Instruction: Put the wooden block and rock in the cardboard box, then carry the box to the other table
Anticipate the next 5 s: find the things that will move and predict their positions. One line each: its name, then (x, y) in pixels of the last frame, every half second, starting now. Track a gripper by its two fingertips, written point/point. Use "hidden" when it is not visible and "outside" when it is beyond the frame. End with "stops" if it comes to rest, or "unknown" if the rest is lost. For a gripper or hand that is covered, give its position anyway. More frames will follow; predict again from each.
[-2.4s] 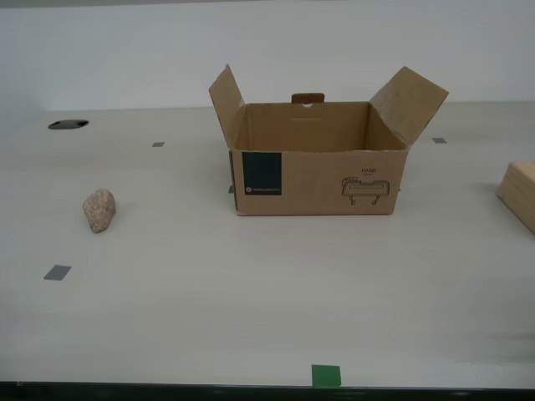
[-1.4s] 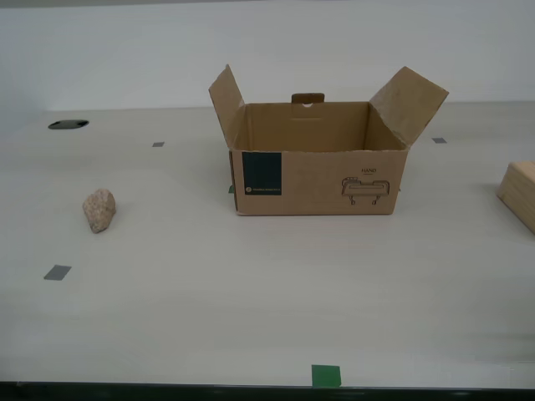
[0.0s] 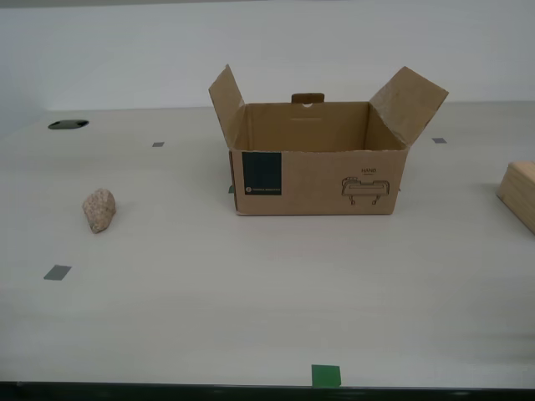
left gripper: outside outside outside (0, 60)/(49, 51) (9, 86)/(69, 76) (18, 93)/(78, 84) (22, 107)/(82, 98) (26, 123)/(86, 114) (30, 128)/(88, 119) (31, 135)/(89, 126) (41, 144)/(98, 135)
right gripper: outside outside outside outside outside (533, 88)/(533, 93) (526, 112)/(533, 116) (514, 141)/(533, 145) (504, 163)/(533, 166) (494, 180)/(533, 183) (489, 189)/(533, 191)

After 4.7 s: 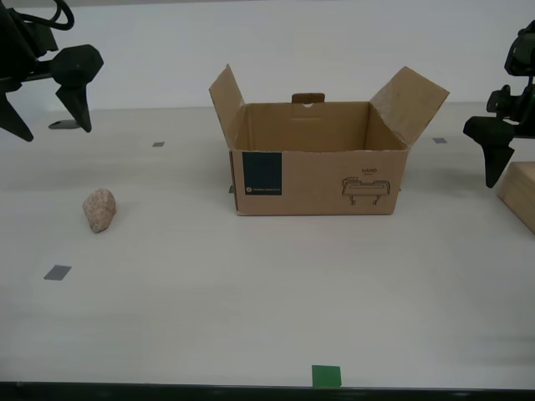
left gripper: (32, 140)/(89, 131) (47, 147)/(103, 137) (57, 158)/(111, 149) (64, 170)/(118, 161) (63, 187)/(117, 177) (63, 196)/(116, 186) (69, 201)/(121, 192) (74, 207)/(126, 199) (77, 211)/(129, 203) stops
right gripper: (490, 187)/(533, 190) (488, 190)/(533, 191) (487, 189)/(533, 191) (486, 189)/(533, 190) (486, 189)/(533, 190) (485, 188)/(533, 190) (484, 188)/(533, 189) (484, 187)/(533, 189) (484, 190)/(533, 191) (487, 203)/(533, 202) (489, 207)/(533, 205)

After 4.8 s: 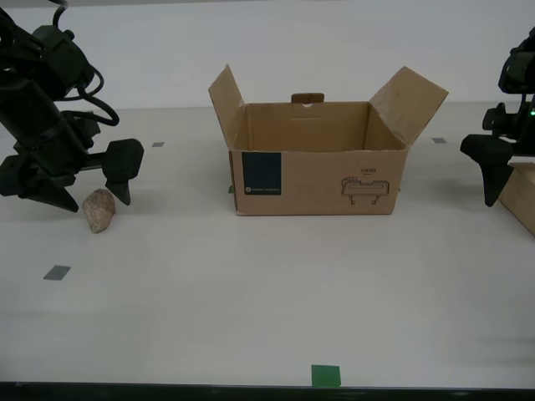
speckled pinkish rock: (99, 210) (99, 210) (99, 210) (99, 210) (99, 210) (99, 210) (99, 210) (99, 211) (99, 212) (101, 210) (105, 178)
light wooden block: (522, 196) (522, 197) (522, 197) (521, 197) (521, 197) (521, 198) (519, 201) (517, 204) (513, 206) (512, 206) (513, 183)
left gripper: (77, 211)/(129, 205) (80, 213)/(131, 206) (83, 214)/(134, 208) (82, 216)/(133, 210) (80, 217)/(132, 211) (79, 217)/(131, 211) (81, 217)/(129, 211) (86, 216)/(121, 212) (89, 214)/(115, 213) (91, 211)/(116, 210) (95, 179)/(121, 179)
right gripper: (489, 206)/(533, 205) (488, 207)/(533, 205) (487, 207)/(533, 206) (486, 207)/(533, 205) (485, 206)/(533, 205) (485, 207)/(533, 206) (491, 209)/(533, 206) (497, 210)/(533, 205) (495, 209)/(533, 203) (492, 208)/(533, 201) (495, 187)/(533, 181)

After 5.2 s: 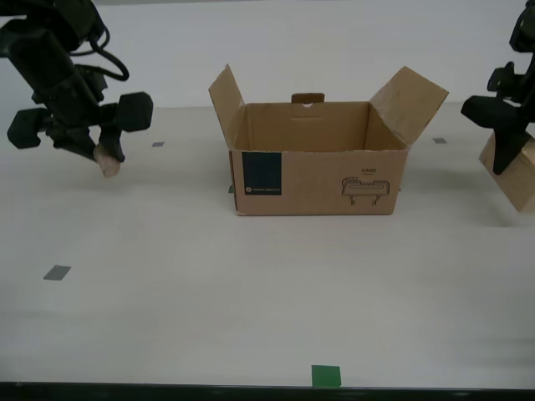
speckled pinkish rock: (107, 160) (109, 94) (112, 35) hidden hidden hidden (242, 13) (255, 31) (272, 52) (277, 56) (277, 57)
light wooden block: (514, 168) (519, 108) (525, 41) (511, 12) (479, 3) hidden (390, 13) (382, 25) (371, 42) (370, 49) (370, 50)
left gripper: (97, 160)/(123, 161) (99, 95)/(126, 95) (101, 36)/(130, 36) outside outside outside (258, 5)/(255, 0) (271, 26)/(268, 19) (287, 50)/(284, 42) (291, 56)/(289, 46) (291, 55)/(288, 46)
right gripper: (497, 174)/(533, 169) (508, 113)/(533, 108) (518, 45)/(533, 40) outside outside outside outside (351, 24)/(368, 17) (349, 33)/(366, 25) (348, 44)/(365, 35) (349, 45)/(365, 37)

